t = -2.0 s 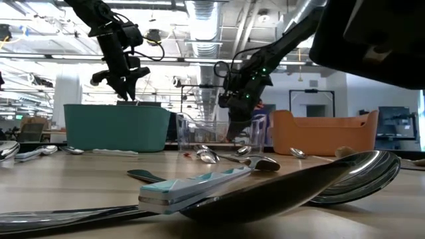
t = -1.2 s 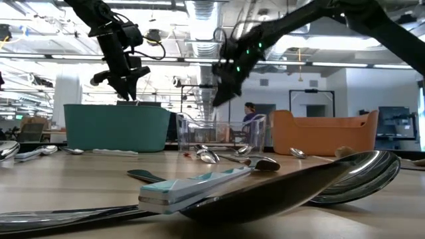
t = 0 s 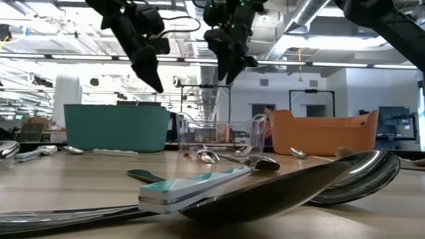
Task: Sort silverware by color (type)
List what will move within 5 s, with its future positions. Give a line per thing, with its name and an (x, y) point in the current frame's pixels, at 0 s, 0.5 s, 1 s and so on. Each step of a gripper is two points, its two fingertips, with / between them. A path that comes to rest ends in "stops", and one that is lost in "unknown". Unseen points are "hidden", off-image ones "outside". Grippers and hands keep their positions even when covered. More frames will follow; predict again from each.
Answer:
red-handled spoon: (201, 156) (201, 156) (201, 156) (201, 156) (201, 156) (201, 156) (199, 155) (196, 141) (190, 104) (166, 86) (146, 100)
robot's left gripper: (163, 92)/(163, 91) (181, 96)/(177, 97) (192, 121)/(185, 124) (202, 128)/(194, 131) (199, 147)/(190, 150) (198, 158)/(189, 161) (190, 162)/(189, 162) (189, 148)/(189, 148) (187, 106)/(187, 106) (161, 86)/(161, 86) (136, 109)/(136, 109)
robot's right gripper: (222, 80)/(229, 85) (241, 79)/(248, 82) (255, 57)/(263, 59) (259, 56)/(267, 59) stops

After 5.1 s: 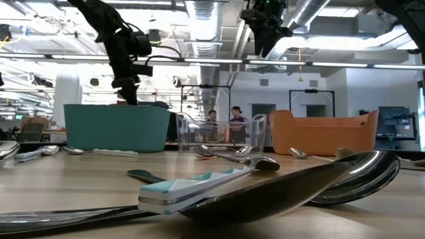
robot's left gripper: (135, 110)/(135, 110) (123, 123)/(123, 123) (120, 139)/(120, 139) (124, 135)/(124, 136) (135, 112)/(136, 112) (146, 94)/(147, 93) (151, 92)/(152, 92) stops
robot's right gripper: (258, 55)/(265, 58) (258, 55)/(265, 58) (258, 55)/(265, 58) (258, 55)/(265, 58) (255, 53)/(263, 56) (233, 44)/(241, 49) (208, 61)/(218, 67) (206, 89)/(216, 95) (196, 128)/(208, 133) (203, 140)/(215, 143) (205, 149)/(217, 151)

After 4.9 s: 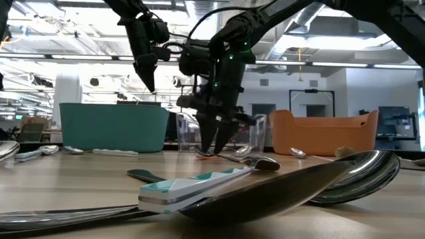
plain silver spoon: (221, 155) (221, 155) (222, 155) (222, 154) (223, 154) (219, 153) (216, 140) (216, 116) (234, 86) (263, 71) (285, 73)
robot's right gripper: (205, 150)/(217, 152) (208, 150)/(220, 151) (207, 150)/(219, 151) (209, 156)/(221, 157) (214, 157)/(216, 157) (210, 155)/(210, 155) (205, 143)/(205, 143) (206, 110)/(206, 110) (229, 86)/(229, 86) (265, 63)/(265, 63) (281, 75)/(281, 75)

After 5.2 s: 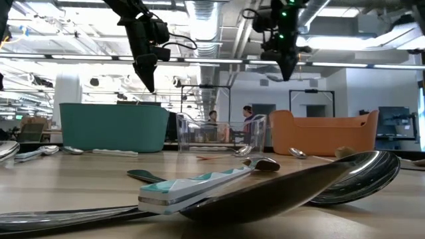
plain silver spoon: (292, 79) (308, 113) (321, 123) hidden hidden hidden hidden hidden hidden hidden hidden
robot's left gripper: (152, 92)/(153, 92) (153, 92)/(154, 92) (153, 92)/(154, 91) (153, 92)/(155, 91) (133, 97)/(132, 94) (122, 108)/(120, 106) (129, 93)/(126, 91) (110, 118)/(104, 115) (103, 137)/(96, 136) (102, 127)/(96, 126) (86, 133)/(79, 132)
robot's right gripper: (287, 81)/(288, 81) (298, 114)/(298, 114) (310, 130)/(311, 129) (311, 130)/(313, 129) (307, 117)/(310, 116) (297, 102)/(301, 101) stops

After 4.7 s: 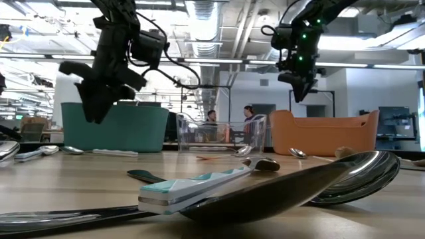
white-handled spoon: (100, 151) (100, 151) (100, 151) (100, 151) (101, 151) (103, 151) (110, 146) (142, 120) (183, 87) (207, 86) (210, 111)
robot's left gripper: (94, 123)/(87, 121) (84, 132)/(78, 131) (95, 117)/(89, 116) (111, 139)/(103, 139) (115, 152)/(108, 152) (109, 165)/(103, 164) (118, 151)/(118, 151) (144, 128)/(144, 128) (209, 72)/(209, 72) (224, 72)/(225, 72) (223, 108)/(224, 108)

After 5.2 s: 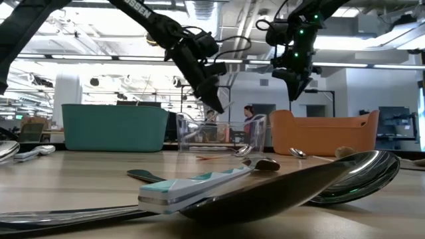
white-handled spoon: (209, 120) (211, 137) (212, 147) stops
robot's left gripper: (223, 112)/(223, 112) (222, 113)/(223, 113) (208, 72)/(209, 72) (174, 49)/(175, 49) (170, 49)/(170, 48) (172, 47)/(172, 47) (172, 48)/(173, 47) (171, 49)/(172, 48) (171, 49)/(172, 48) (170, 50)/(171, 49) (165, 52)/(166, 51)
robot's right gripper: (290, 101)/(294, 100) (291, 101)/(295, 100) (289, 99)/(293, 98) (286, 95)/(288, 95) (347, 98)/(351, 98) outside outside outside outside outside outside

